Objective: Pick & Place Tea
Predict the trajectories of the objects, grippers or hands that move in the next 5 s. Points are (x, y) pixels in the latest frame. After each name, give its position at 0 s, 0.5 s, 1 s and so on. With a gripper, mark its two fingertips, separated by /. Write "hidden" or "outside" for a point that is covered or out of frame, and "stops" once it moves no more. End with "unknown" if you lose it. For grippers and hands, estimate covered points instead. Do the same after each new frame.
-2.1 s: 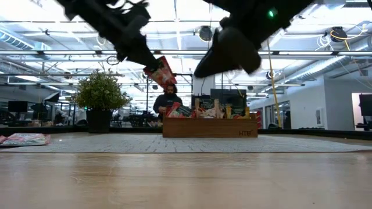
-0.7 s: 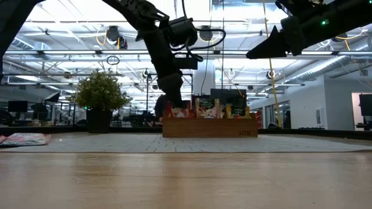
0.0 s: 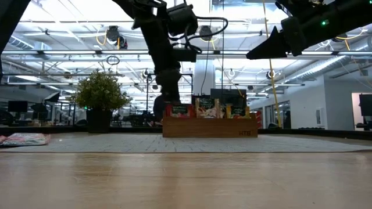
robot's left gripper: (179, 95)/(179, 99) (186, 93)/(186, 93) (182, 113)/(182, 113) (184, 113)/(184, 113) (184, 118)/(184, 119) (182, 127)/(182, 127) (180, 123)/(180, 123) (170, 91)/(170, 91) (74, 84)/(76, 84) (39, 125)/(40, 127) (21, 149)/(21, 145)

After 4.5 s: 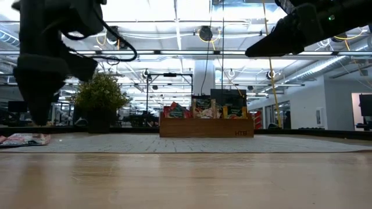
red tea packet: (26, 139) (24, 139) (23, 139) (122, 59) (203, 17) (217, 34) (220, 45) (248, 70) (252, 80) (248, 74) (247, 73)
robot's left gripper: (39, 125)/(40, 127) (21, 149)/(21, 145) (11, 148)/(11, 148) (153, 49)/(153, 49) (200, 32)/(200, 32) (210, 36)/(210, 36) (210, 42)/(210, 42) (219, 40)/(221, 36) (257, 51)/(266, 30) (254, 59)/(260, 47) (252, 61)/(257, 51)
robot's right gripper: (244, 54)/(244, 55) (244, 54)/(244, 55) (244, 54)/(244, 55) (244, 53)/(244, 54) (232, 26)/(231, 30) (223, 33)/(223, 37) (218, 55)/(218, 55) (262, 82)/(262, 82) (260, 83)/(260, 83) (256, 77)/(256, 77) (256, 77)/(256, 77)

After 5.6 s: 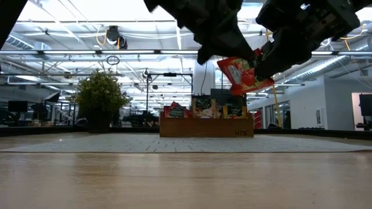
red tea packet: (246, 73) (209, 78) (180, 84) (179, 92) (179, 101) (179, 107) (181, 111) (182, 114) stops
robot's left gripper: (253, 56)/(253, 55) (203, 41)/(203, 41) (178, 77)/(178, 77) (180, 88)/(180, 88) (179, 91)/(179, 91) (177, 97)/(178, 97) (183, 86)/(185, 86) (186, 98)/(187, 99) (188, 89)/(188, 88) (188, 96)/(188, 95) (189, 105)/(189, 104)
robot's right gripper: (254, 73)/(253, 74) (255, 71)/(252, 74) (238, 40)/(235, 43) (230, 30)/(229, 32) (229, 34)/(228, 36) (229, 34)/(228, 36) (230, 36)/(228, 38) (230, 38)/(229, 39) stops

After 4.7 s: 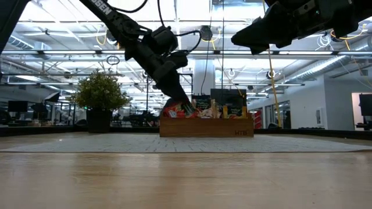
red tea packet: (181, 114) (181, 115) (179, 108) (178, 101) (177, 95) (178, 101) (178, 108) (179, 113) stops
robot's left gripper: (189, 102)/(189, 101) (188, 105)/(188, 104) (192, 97)/(192, 97) (183, 82)/(183, 82) (179, 82)/(179, 82) (183, 97)/(183, 97) (179, 103)/(179, 104) (179, 95)/(183, 95) (174, 70)/(179, 69) (183, 86)/(186, 87) (181, 94)/(183, 93)

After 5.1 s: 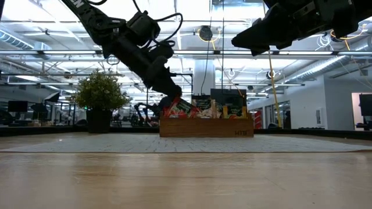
robot's left gripper: (180, 95)/(182, 94) (178, 96)/(180, 96) (182, 104)/(185, 104) (184, 103)/(186, 103) (184, 103)/(184, 103) (178, 102)/(178, 102) (173, 101)/(173, 101) (174, 98)/(174, 98) (173, 89)/(175, 88) (68, 104)/(66, 96) outside

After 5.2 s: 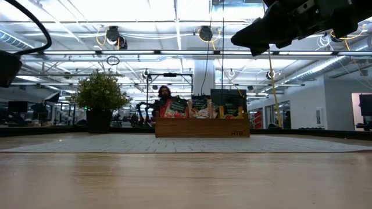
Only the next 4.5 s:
red tea packet: hidden hidden hidden (9, 142) (6, 142) (5, 142) (22, 138) (104, 88) (162, 62) (169, 67)
robot's left gripper: outside outside (4, 152)/outside (22, 120)/(7, 123) outside outside outside (113, 78)/(113, 79) (161, 72)/(161, 73) (163, 76)/(163, 77)
robot's right gripper: (231, 39)/(229, 41) (231, 39)/(229, 41) (231, 38)/(229, 40) (231, 39)/(229, 41) (231, 40)/(230, 42) (232, 40)/(230, 42) (232, 41)/(230, 43) (227, 50)/(226, 52) (189, 68)/(188, 72) (168, 56)/(168, 65)

